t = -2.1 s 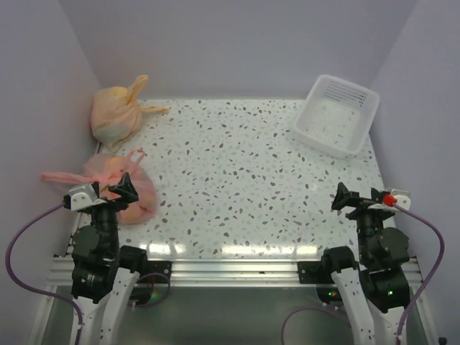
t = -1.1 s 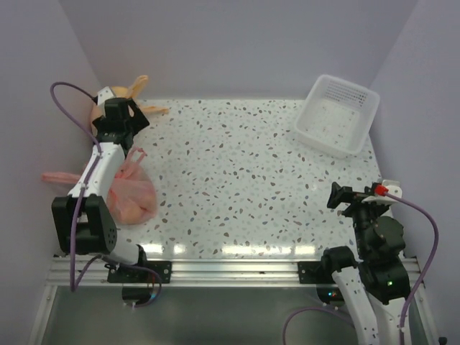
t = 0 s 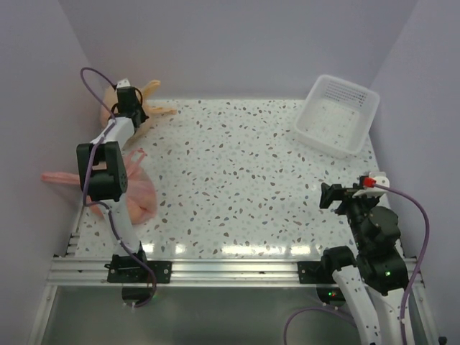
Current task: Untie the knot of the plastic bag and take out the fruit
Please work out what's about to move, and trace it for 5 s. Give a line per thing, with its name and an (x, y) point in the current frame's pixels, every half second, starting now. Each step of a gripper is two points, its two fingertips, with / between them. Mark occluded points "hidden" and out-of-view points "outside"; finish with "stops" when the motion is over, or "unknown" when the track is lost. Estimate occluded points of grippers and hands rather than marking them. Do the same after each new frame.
pale orange plastic bag: (127, 114) (206, 132) (233, 180) stops
robot's left gripper: (141, 117)/(141, 117) (210, 126)/(210, 126) (216, 195)/(216, 195) (216, 195)/(216, 195) (219, 193)/(219, 193) (220, 195)/(220, 195) (189, 171)/(189, 171) (193, 175)/(212, 174) (205, 191)/(221, 185) (210, 181)/(222, 175) (192, 164)/(192, 164)
robot's right gripper: (323, 182)/(352, 182) (321, 165)/(351, 163) (286, 189)/(308, 181) (249, 193)/(270, 187) (238, 181)/(256, 187) (241, 183)/(242, 183) (276, 175)/(276, 175) (268, 179)/(268, 179) (258, 180)/(258, 180) (256, 184)/(256, 184) (272, 182)/(272, 182)

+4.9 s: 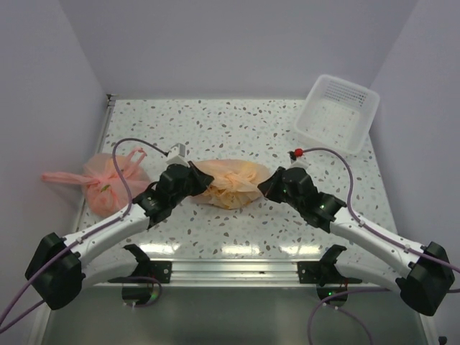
pale orange plastic bag: (230, 183) (234, 176) (237, 178) (232, 182) (232, 180) (236, 177) (236, 177) (233, 178) (223, 165) (225, 164) (216, 168)
orange-red peach with leaf: hidden hidden hidden hidden (224, 178) hidden hidden (221, 173) hidden (205, 170) (202, 172)
bright red fruit: hidden hidden (234, 178) (232, 182) (232, 179) (232, 177) hidden hidden hidden (218, 173) (216, 173)
yellow lemon-like fruit: hidden hidden hidden (253, 180) (252, 177) (253, 175) (251, 175) (242, 176) hidden (234, 167) hidden
robot's left gripper: (211, 176)/(211, 176) (185, 158)/(185, 158) (193, 164)/(193, 164) (189, 170)/(189, 170) (173, 175)/(184, 175) (187, 138)/(212, 149) (211, 155)/(236, 168) (169, 162)/(186, 164) (171, 158)/(171, 158) (179, 150)/(179, 150) (188, 173)/(188, 173)
robot's right gripper: (260, 186)/(260, 186) (286, 175)/(291, 176) (240, 162)/(263, 149) (249, 180)/(272, 170) (281, 178)/(282, 178) (273, 159)/(273, 159) (273, 162)/(273, 162) (279, 166)/(279, 166) (265, 141)/(283, 142) (255, 127)/(278, 119) (219, 190)/(230, 182)

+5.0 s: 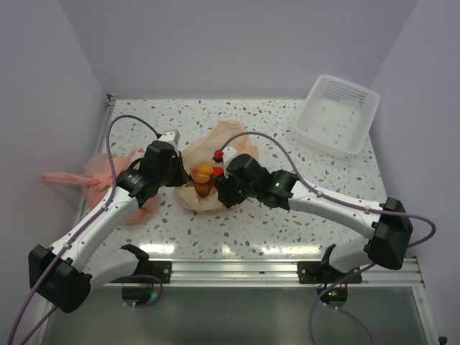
pale orange plastic bag: (216, 168) (216, 187) (217, 188) (222, 188) (223, 187) (222, 186) (221, 184) (220, 178) stops
yellow-orange round fruit: hidden hidden hidden (226, 188) (225, 189) (225, 191) (223, 191) (215, 156) (313, 112) (320, 120) (326, 123)
orange-red peach with leaf: (202, 172) (202, 180) (200, 185) (204, 185) (205, 186) (205, 187) (205, 186) (204, 179) (203, 176) stops
pink peach: hidden (193, 203) (194, 205) (198, 206) (199, 207) (199, 208) (200, 207) (203, 206) (202, 204) stops
robot's left gripper: (188, 175)/(188, 175) (187, 187)/(187, 187) (188, 191)/(188, 191) (188, 193)/(188, 193) (192, 192)/(192, 192) (193, 195)/(193, 195) (193, 193)/(193, 193) (194, 180)/(194, 180) (194, 178)/(194, 178) stops
robot's right gripper: (219, 198)/(230, 190) (230, 236)/(241, 226) (200, 198)/(209, 191) (239, 200)/(254, 196) (213, 192)/(237, 182) (214, 191)/(234, 182) (209, 195)/(225, 185) (205, 166)/(221, 151) (307, 101)/(329, 106) (317, 108)/(339, 118) (285, 97)/(310, 100)

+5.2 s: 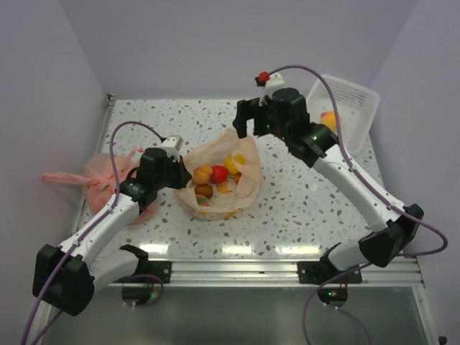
pale orange plastic bag: (220, 177) (219, 178) (218, 178) (218, 178) (219, 178) (219, 178) (219, 178) (219, 178) (219, 178) (219, 181) (217, 188)
yellow-orange round fruit: (330, 121) (321, 123) (315, 128) stops
orange-red peach with leaf: (203, 175) (202, 176) (201, 176) (202, 176) (207, 172) (222, 143) (322, 108) (338, 134) hidden (347, 131) (346, 133)
robot's left gripper: (191, 176)/(191, 176) (187, 179)/(187, 179) (182, 179)/(182, 179) (183, 178)/(183, 178) (182, 179)/(182, 179) (182, 179)/(182, 179) (183, 179)/(183, 179) (183, 180)/(183, 180) (183, 180)/(183, 180) (183, 181)/(183, 181) (178, 194)/(178, 194)
robot's right gripper: (236, 122)/(261, 114) (204, 191)/(224, 177) (195, 182)/(216, 171) (192, 175)/(209, 166) (199, 177)/(213, 166) (209, 143)/(225, 132) (320, 99)/(338, 105) (332, 114)/(353, 124) (291, 108)/(316, 112) (212, 167)/(235, 152) (197, 205)/(216, 191)

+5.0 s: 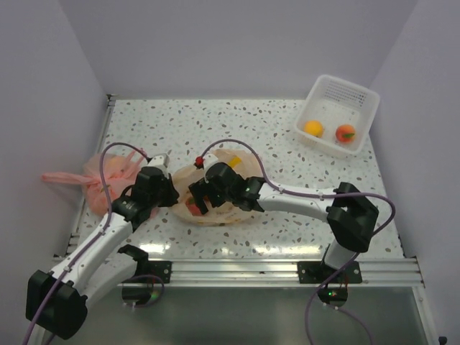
pink peach: (194, 207) (197, 206) (201, 205) (213, 197) (277, 154) (331, 122) (330, 137) stops
robot's left gripper: (178, 194)/(178, 194) (182, 200)/(182, 200) (182, 201)/(182, 201) (183, 193)/(183, 193) (183, 187)/(183, 187) (182, 185)/(182, 185) stops
robot's right gripper: (197, 204)/(216, 190) (189, 211)/(209, 201) (193, 208)/(205, 201) (202, 196)/(217, 185) (283, 116)/(303, 117) (327, 113)/(348, 123) (298, 109)/(323, 115) (204, 173)/(225, 158) (200, 198)/(221, 188) (194, 186)/(213, 183) (200, 189)/(216, 185)

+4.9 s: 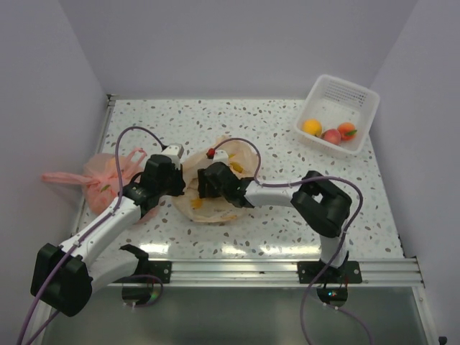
brown kiwi: hidden hidden hidden (329, 118) (328, 102) stops
bright red fruit: hidden hidden hidden (216, 172) (216, 172) (216, 172) hidden (214, 171) (211, 172) (214, 168) (276, 112)
robot's right gripper: (200, 189)/(216, 185) (203, 159)/(219, 150) (295, 102)/(312, 106) (316, 103)/(337, 114) (259, 110)/(285, 109) (194, 172)/(213, 157) (208, 181)/(226, 174) (201, 166)/(221, 161) (209, 173)/(224, 169) (195, 173)/(207, 162) (274, 102)/(292, 101)

